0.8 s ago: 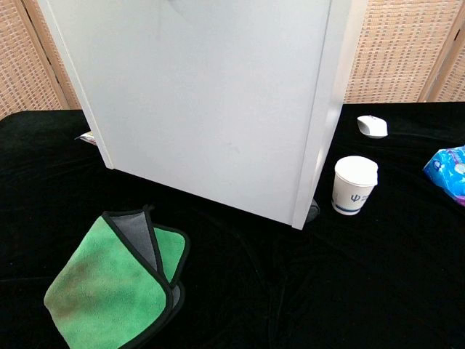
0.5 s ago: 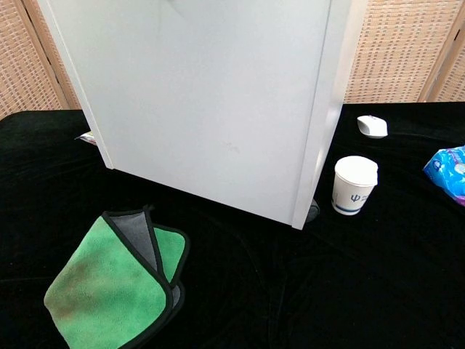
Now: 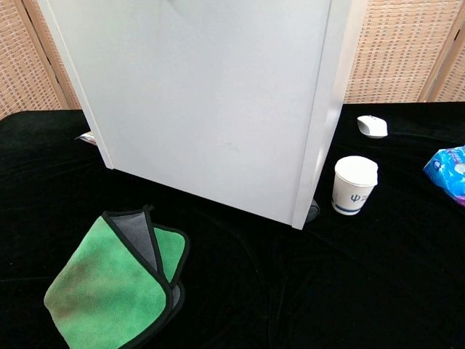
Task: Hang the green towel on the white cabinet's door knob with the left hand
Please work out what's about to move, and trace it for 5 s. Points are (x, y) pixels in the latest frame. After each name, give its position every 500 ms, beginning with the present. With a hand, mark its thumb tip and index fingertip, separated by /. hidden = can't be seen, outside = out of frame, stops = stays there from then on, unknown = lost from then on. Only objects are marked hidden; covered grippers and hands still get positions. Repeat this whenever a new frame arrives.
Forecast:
green towel with dark trim: (114, 281) (114, 281) (114, 281) (114, 281) (114, 281) (119, 279) (128, 266) (130, 218) (108, 122) (104, 93) (109, 90)
left robot hand: outside (17, 245)/(8, 210) (60, 247)/(49, 220) (55, 256)/(88, 205) (55, 266)/(122, 200) (79, 263)/(125, 221) (96, 227)/(118, 205) (89, 162)/(114, 140) (58, 60)/(87, 23) (38, 3)/(76, 0) (46, 3)/(84, 0)

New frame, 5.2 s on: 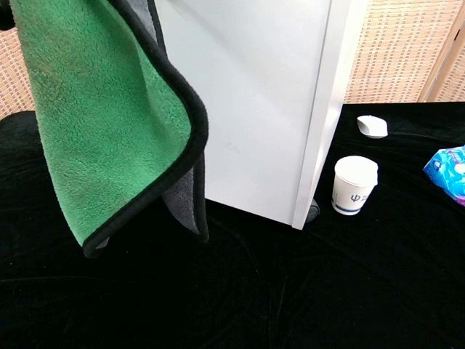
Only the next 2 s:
green towel with dark trim: (110, 89) (106, 97) (125, 166) (157, 178) (157, 178)
left robot hand: (49, 3)/(87, 0) (44, 12)/(81, 0) (55, 108)/(98, 6) (39, 118)/(58, 0) outside

